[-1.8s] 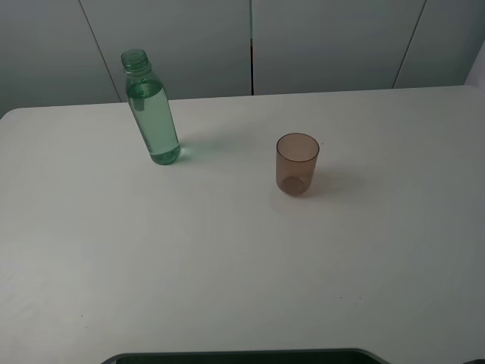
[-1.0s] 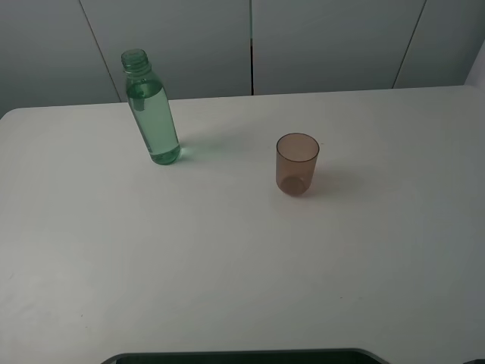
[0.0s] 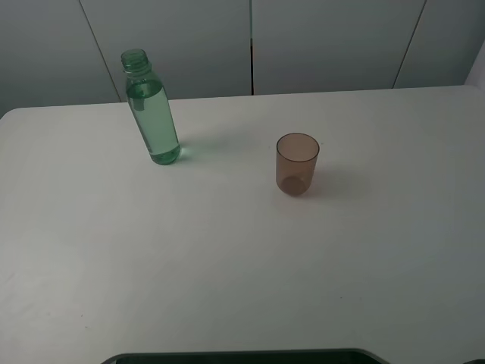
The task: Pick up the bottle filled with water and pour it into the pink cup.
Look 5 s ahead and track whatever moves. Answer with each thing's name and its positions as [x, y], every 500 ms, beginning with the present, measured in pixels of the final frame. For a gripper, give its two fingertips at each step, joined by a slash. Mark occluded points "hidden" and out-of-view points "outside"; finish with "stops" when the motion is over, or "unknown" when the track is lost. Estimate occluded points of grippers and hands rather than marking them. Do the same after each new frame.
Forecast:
black robot gripper: outside [24, 68]/[1, 60] [64, 93]/[28, 83] [98, 111]/[51, 98] [112, 105]/[68, 92] [135, 109]/[97, 96] [151, 107]/[116, 92] [171, 107]/[140, 92] [174, 106]/[146, 90] [184, 110]/[156, 93] [182, 108]/[161, 95]

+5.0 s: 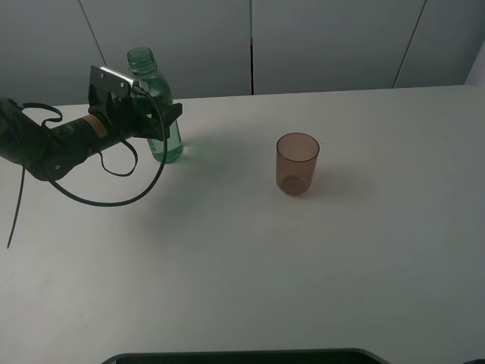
green transparent water bottle: [155, 107] [156, 108] [152, 84] [201, 78] [228, 84] [239, 88] [242, 93] [246, 103] [246, 108] stops
black robot gripper: [182, 108]/[161, 95] [183, 108]/[162, 96] [180, 86]/[158, 74] [228, 89]/[209, 74] [248, 101]/[232, 82] [255, 106]/[241, 87] [254, 109]/[243, 89] [256, 115]/[247, 95] [255, 119]/[249, 99] [252, 119]/[249, 99] [250, 120]/[249, 99]

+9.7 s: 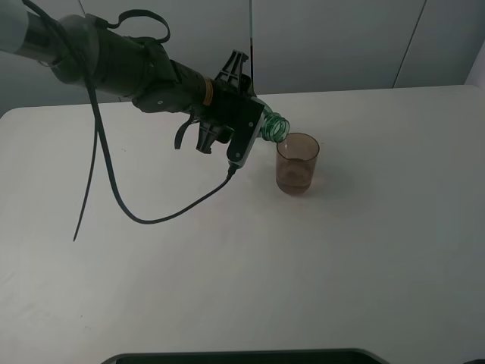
green transparent water bottle: [240, 110] [241, 106] [241, 102] [242, 98] [243, 88] [241, 49] [203, 7] [176, 40] [136, 57] [117, 81] [103, 101]
black robot gripper: [246, 120]/[251, 99] [247, 116]/[252, 94] [248, 112]/[253, 90] [249, 108]/[254, 86] [253, 98]/[254, 75] [258, 66]/[247, 43] [235, 5]/[206, 2] [207, 33]/[168, 24] [166, 54]/[123, 49] [145, 75]/[105, 72] [128, 97]/[90, 95]

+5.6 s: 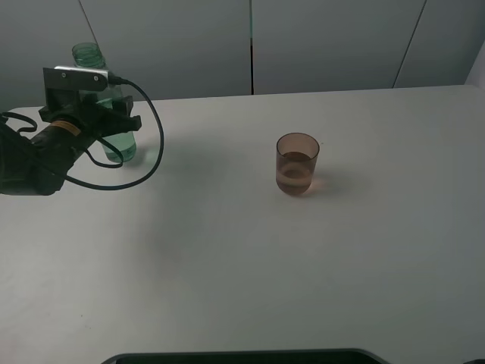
black robot gripper: [130, 99]/[92, 96] [130, 105]/[94, 103] [127, 90]/[84, 88] [124, 76]/[74, 74] [113, 54]/[58, 50] [73, 32]/[21, 20] [45, 35]/[0, 23] outside outside outside outside

